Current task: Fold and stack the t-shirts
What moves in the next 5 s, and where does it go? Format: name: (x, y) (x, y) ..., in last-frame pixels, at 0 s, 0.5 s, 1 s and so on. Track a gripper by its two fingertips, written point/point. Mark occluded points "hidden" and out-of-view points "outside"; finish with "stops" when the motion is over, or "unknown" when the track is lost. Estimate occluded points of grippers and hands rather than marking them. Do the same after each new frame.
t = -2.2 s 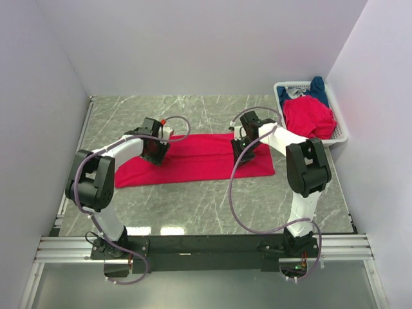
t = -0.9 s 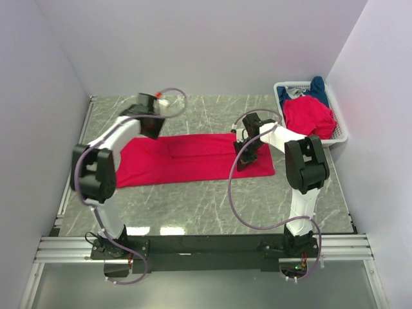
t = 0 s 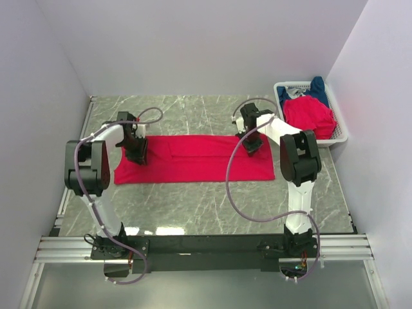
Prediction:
red t-shirt: (194, 159) (190, 167) (191, 167) (194, 167) (196, 167) (196, 167) (192, 162) (190, 159) stops
robot's left gripper: (142, 164)/(146, 164) (156, 122)/(162, 123) (157, 139)/(162, 139) (175, 135)/(178, 135) (172, 135)/(177, 136) (178, 157)/(182, 156) (178, 149)/(181, 147) (172, 145)/(179, 142) (145, 112)/(160, 128) (156, 189)/(156, 210) (162, 202)/(159, 217)
robot's right gripper: (250, 157)/(250, 157) (227, 207)/(227, 207) (224, 186)/(224, 186) (212, 212)/(212, 212) (212, 152)/(212, 152) (200, 149)/(201, 150) (201, 142)/(201, 142) (204, 131)/(208, 133) (217, 112)/(231, 96) (214, 208)/(214, 192) (210, 219)/(209, 209)

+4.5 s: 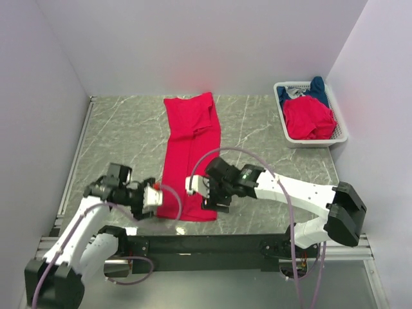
red t-shirt: (190, 158) (190, 158) (190, 158) (190, 158) (191, 158) (191, 161) (192, 167) (192, 162) (192, 155) (192, 151) (192, 147)
robot's left gripper: (157, 193)/(156, 214) (162, 202)/(159, 217) (162, 205)/(158, 219) (162, 210)/(158, 219) (162, 212)/(162, 212) (162, 217)/(162, 217) (169, 223)/(169, 223) (173, 205)/(173, 205) (170, 174)/(170, 174) (170, 155)/(170, 155) (169, 148)/(169, 148)
robot's right gripper: (214, 210)/(214, 194) (210, 219)/(209, 209) (209, 223)/(208, 216) (207, 217)/(207, 217) (210, 217)/(210, 217) (214, 219)/(214, 219) (218, 226)/(218, 226) (220, 209)/(220, 209) (217, 181)/(217, 181) (212, 159)/(212, 159) (211, 153)/(211, 153)

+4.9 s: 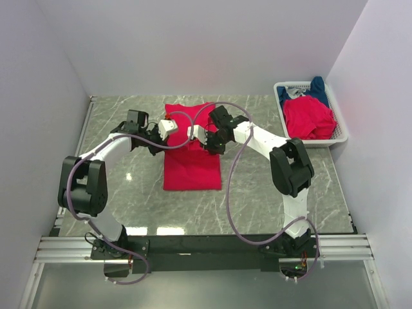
robot's left gripper: (169, 148)/(169, 148) (170, 147)/(170, 147) (164, 136)/(169, 144) (152, 142)/(159, 151) (148, 169)/(154, 184) (155, 178)/(156, 193) (163, 175)/(162, 189) (165, 183)/(163, 196) (170, 183)/(168, 191) (169, 176)/(169, 176) (165, 177)/(165, 177)
robot's right gripper: (211, 154)/(211, 154) (211, 151)/(211, 151) (211, 149)/(213, 141) (220, 137)/(224, 129) (233, 184)/(236, 179) (217, 183)/(219, 179) (221, 186)/(221, 178) (217, 193)/(216, 185) (215, 187)/(215, 186) (218, 175)/(218, 175) (220, 171)/(220, 171)

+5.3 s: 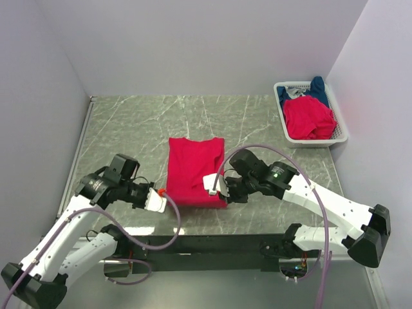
red t-shirt: (196, 173) (195, 171) (196, 172) (197, 178) (197, 185) (198, 187) stops
robot's left gripper: (163, 201)/(163, 201) (169, 159)/(169, 159) (172, 155)/(172, 155) (173, 179)/(173, 179) (176, 161)/(177, 166) (175, 175)/(177, 181) (172, 185)/(176, 196) (184, 168)/(186, 180) (195, 170)/(195, 181) (197, 179)/(197, 187) (198, 176)/(197, 186)
robot's right gripper: (224, 199)/(224, 199) (223, 163)/(223, 163) (218, 162)/(218, 162) (222, 183)/(222, 183) (220, 168)/(221, 164) (219, 164)/(222, 162) (211, 162)/(213, 161) (202, 157)/(203, 156) (195, 163)/(196, 163) (196, 169)/(197, 170) (198, 174)/(199, 174)

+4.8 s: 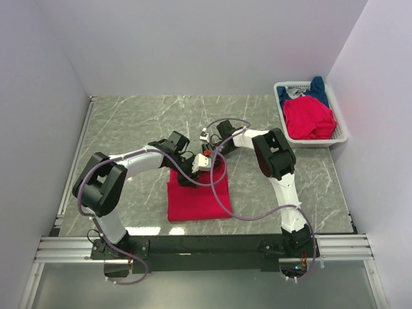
red t-shirt: (198, 190) (198, 190) (198, 190) (199, 189) (198, 186) (197, 184) (198, 182) (201, 176) stops
robot's left gripper: (198, 178)/(197, 187) (198, 177)/(198, 183) (198, 183)/(198, 183) (201, 173)/(201, 173) (200, 161)/(200, 161) (199, 159)/(199, 159) (199, 161)/(199, 161) (200, 152)/(200, 161) (178, 133)/(182, 141) (176, 148)/(181, 150) (177, 150)/(182, 151)
robot's right gripper: (198, 173)/(198, 174) (198, 174)/(199, 174) (198, 172)/(199, 172) (196, 171)/(197, 171) (196, 171)/(197, 172) (196, 172)/(197, 172) (198, 170)/(199, 171) (205, 153)/(211, 153) (225, 144)/(231, 144) (225, 151)/(231, 151) (226, 156)/(231, 156)

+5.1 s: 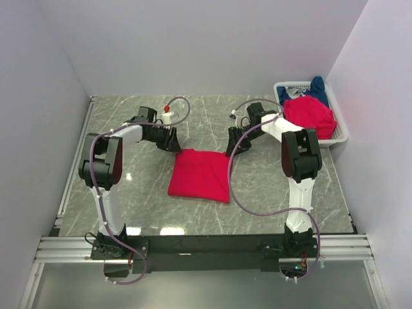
red t-shirt: (201, 176) (201, 174) (202, 164) (204, 154) stops
robot's left gripper: (178, 150)/(182, 152) (181, 151)/(181, 151) (179, 137)/(179, 137) (178, 136)/(180, 136) (176, 129)/(178, 129) (197, 166)/(198, 165) (186, 171)/(187, 169) (197, 171)/(198, 171) (189, 177)/(191, 176) (200, 148)/(201, 147) (188, 165)/(190, 163)
robot's right gripper: (226, 156)/(230, 156) (227, 156)/(227, 156) (232, 145)/(232, 145) (231, 134)/(235, 134) (226, 133)/(228, 133) (206, 171)/(207, 171) (217, 171)/(218, 172) (206, 175)/(207, 175) (219, 179)/(220, 179) (208, 149)/(209, 150) (208, 165)/(210, 166)

